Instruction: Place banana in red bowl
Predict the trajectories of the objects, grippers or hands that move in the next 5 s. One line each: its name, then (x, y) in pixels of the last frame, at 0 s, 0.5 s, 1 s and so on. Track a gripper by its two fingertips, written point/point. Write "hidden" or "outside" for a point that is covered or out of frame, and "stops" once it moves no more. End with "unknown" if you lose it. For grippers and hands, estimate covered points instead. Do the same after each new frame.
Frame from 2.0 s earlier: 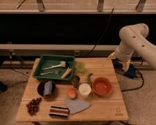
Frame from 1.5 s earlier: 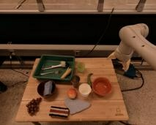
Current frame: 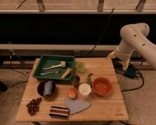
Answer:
robot's right gripper: (124, 72)/(107, 63) (113, 71)/(97, 61) (98, 72)/(83, 63) (90, 73)/(76, 64) (84, 72)/(70, 64) (79, 72)/(66, 65) (79, 72)/(65, 65) (79, 72)/(65, 64) (77, 69)/(64, 62) (73, 68)/(60, 62) (69, 69)/(56, 63)

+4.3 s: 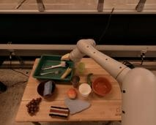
yellow banana: (66, 73) (66, 73) (66, 73) (66, 73) (66, 73) (66, 73) (66, 73) (66, 73) (67, 73) (64, 73) (61, 72)
robot's right gripper: (75, 69)/(62, 62) (71, 68)/(58, 62) (67, 70)/(54, 64) (67, 73)/(54, 68) (68, 77)/(54, 71) (68, 77)/(55, 72) (68, 77)/(54, 72) (68, 75)/(55, 71) (69, 74)/(55, 71) (66, 74)/(57, 71) (63, 73)/(62, 73)

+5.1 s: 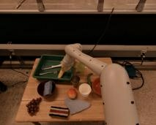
yellow banana: (62, 72) (63, 73) (63, 73) (64, 73) (66, 73) (66, 73) (67, 73) (69, 73) stops
green tray: (54, 68) (54, 68) (54, 68) (55, 68) (57, 68) (57, 68) (58, 68) stops
metal fork: (49, 73) (49, 73) (49, 73) (50, 73) (51, 73) (52, 73) (53, 73) (55, 73) (55, 73) (56, 73) (57, 72)
white dish brush: (57, 66) (57, 66) (57, 66) (57, 66) (58, 66) (58, 66) (59, 66) stops
dark translucent cup: (76, 81) (76, 81) (76, 81) (76, 81) (78, 82) (78, 82) (79, 82) (80, 82) stops
robot's right gripper: (63, 73)/(62, 73) (65, 72)/(64, 72) (70, 73)/(60, 71) (71, 74)/(58, 71) (71, 75)/(58, 71) (70, 75)/(57, 72) (72, 75)/(59, 72) (75, 75)/(61, 72) (75, 75)/(61, 72) (72, 75)/(64, 74) (69, 75)/(67, 74)

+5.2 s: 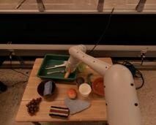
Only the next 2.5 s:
yellow banana: (68, 73) (68, 72) (68, 70) (70, 69) (79, 73) (88, 77)
robot's right gripper: (69, 74)/(67, 74) (69, 72)/(67, 72) (69, 70)/(67, 69) (71, 68)/(69, 67) (77, 70)/(75, 69) (89, 76)/(87, 75)

